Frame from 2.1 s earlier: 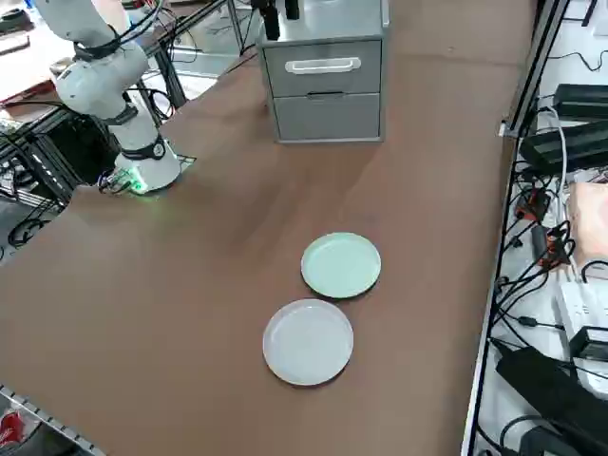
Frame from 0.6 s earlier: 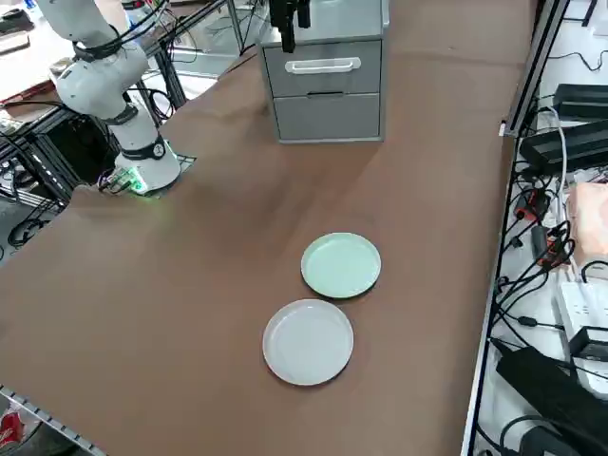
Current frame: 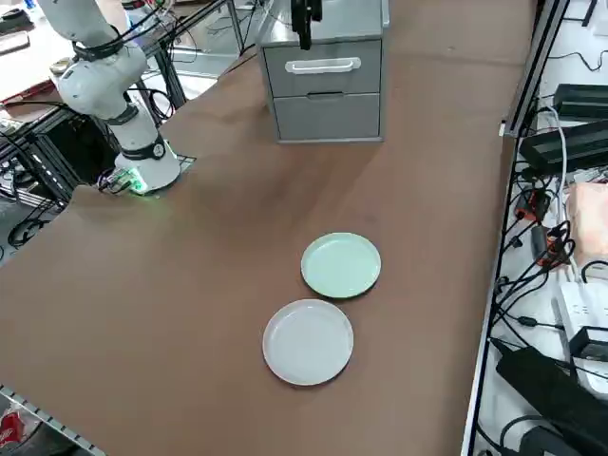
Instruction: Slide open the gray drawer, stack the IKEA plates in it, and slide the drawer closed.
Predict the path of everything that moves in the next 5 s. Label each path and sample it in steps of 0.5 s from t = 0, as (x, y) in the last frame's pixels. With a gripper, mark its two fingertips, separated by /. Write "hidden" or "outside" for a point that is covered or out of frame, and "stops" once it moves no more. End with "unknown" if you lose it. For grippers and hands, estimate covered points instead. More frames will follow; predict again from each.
gray drawer with white handle: (324, 67) (324, 67) (324, 67) (324, 67) (324, 67) (324, 67) (324, 67) (324, 67) (324, 67) (322, 74) (320, 80)
gripper: (306, 47)/(318, 20) (325, 48)/(334, 20) (325, 67)/(328, 38) (324, 80)/(326, 51) (326, 88)/(326, 59) (327, 92)/(327, 63) (328, 93)/(328, 64) (329, 96)/(328, 67) (330, 97)/(327, 68) (329, 108)/(325, 79) (324, 123)/(320, 93)

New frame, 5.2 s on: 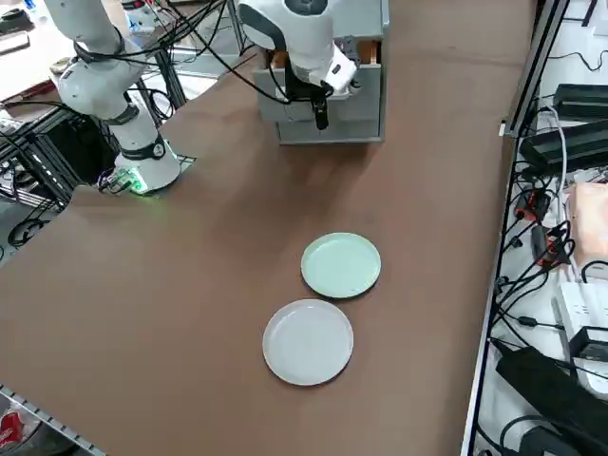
gray drawer with white handle: (319, 84) (317, 91) stops
gripper: (322, 128)/(317, 98) (316, 141)/(310, 110) (311, 153)/(303, 121) (312, 150)/(303, 117) (307, 176)/(307, 139) (308, 204)/(326, 173) (299, 241)/(324, 217) (291, 277)/(319, 255) (294, 285)/(321, 267) (296, 290)/(321, 274) (303, 288)/(316, 280)

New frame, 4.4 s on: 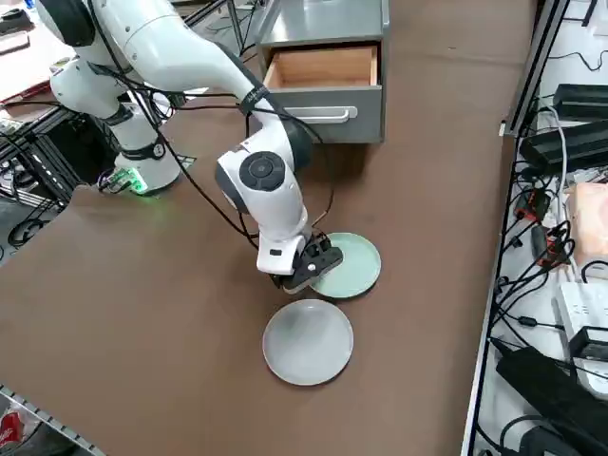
mint green plate: (341, 265) (342, 265) (343, 264) (343, 233) (342, 192) (339, 138) (333, 73) (325, 44) (316, 54) (318, 74) (321, 93)
gripper: (295, 288)/(320, 271) (300, 289)/(318, 278) (310, 284)/(310, 284) (316, 280)/(316, 280) (310, 228)/(310, 228) (297, 136)/(297, 136) (295, 70)/(295, 70) (305, 58)/(305, 58) (302, 63)/(302, 63) (308, 65)/(308, 64) (309, 75)/(316, 56)

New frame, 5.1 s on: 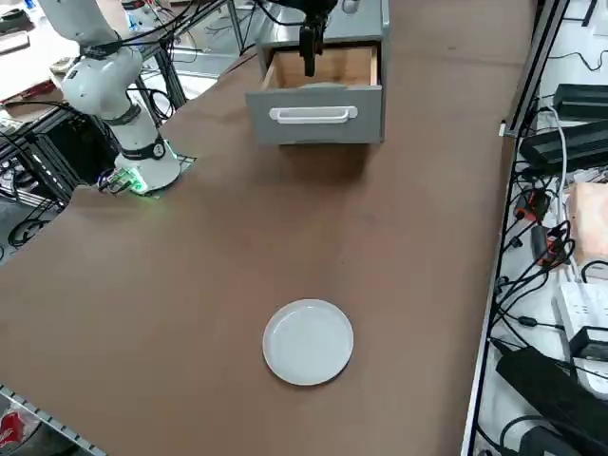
white plate: (308, 342) (308, 342) (308, 342) (308, 342) (308, 342) (308, 342) (308, 342) (308, 342) (307, 343) (308, 303) (309, 250)
gripper: (310, 75)/(318, 54) (291, 115)/(306, 91) (271, 209)/(299, 179) (253, 300)/(290, 272) (246, 343)/(283, 322) (246, 357)/(283, 338) (251, 364)/(287, 346) (250, 367)/(282, 352) (264, 364)/(270, 361) (272, 359)/(272, 359) (270, 320)/(270, 320)

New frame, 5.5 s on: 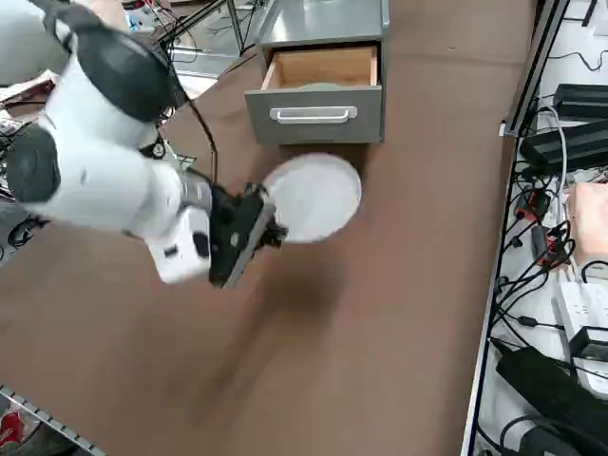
white plate: (310, 198) (307, 139) (305, 80) (307, 53) (313, 58) (320, 63) (329, 68) (333, 85) (331, 90) stops
gripper: (279, 236)/(279, 236) (283, 133)/(283, 133) (295, 77)/(295, 77) (303, 69)/(303, 69) (311, 72)/(311, 72) (318, 72)/(318, 72) (325, 77)/(325, 76) (331, 78)/(335, 64) (342, 64)/(348, 40) (344, 59)/(351, 35) (339, 74)/(349, 49)

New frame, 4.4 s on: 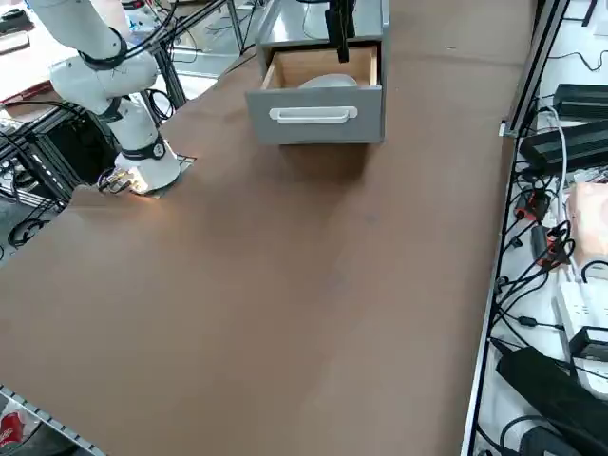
gray drawer with white handle: (316, 96) (316, 96) (316, 96) (316, 96) (316, 96) (316, 96) (316, 96) (317, 92) (319, 86) (321, 80) (322, 74)
gripper: (344, 61)/(351, 38) (341, 65)/(350, 41) (335, 102)/(346, 77) (334, 118)/(342, 94) (327, 133)/(331, 109) (324, 140)/(327, 125) (322, 141)/(323, 136) (326, 128)/(327, 127) (331, 115)/(331, 115) (332, 102)/(332, 102) (332, 91)/(332, 91)

